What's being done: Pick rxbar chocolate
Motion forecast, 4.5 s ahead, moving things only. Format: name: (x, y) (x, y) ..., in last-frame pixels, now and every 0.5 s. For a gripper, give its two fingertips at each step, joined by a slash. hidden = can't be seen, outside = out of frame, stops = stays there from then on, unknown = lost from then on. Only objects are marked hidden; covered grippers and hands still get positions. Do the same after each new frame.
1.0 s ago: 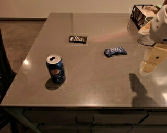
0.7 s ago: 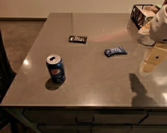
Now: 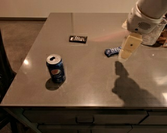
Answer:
black chocolate RXBAR: (78, 39) (78, 39) (78, 39) (78, 39) (78, 39) (78, 39) (78, 39) (78, 39) (77, 39) (73, 38)
robot gripper: (122, 61)/(123, 26) (103, 54)/(107, 25) (88, 49)/(95, 26) (86, 47)/(93, 27) (82, 47)/(89, 29) (78, 47)/(85, 32) (76, 47)/(83, 33) (78, 43)/(81, 37) (78, 43)/(81, 37) (75, 41)/(77, 35)

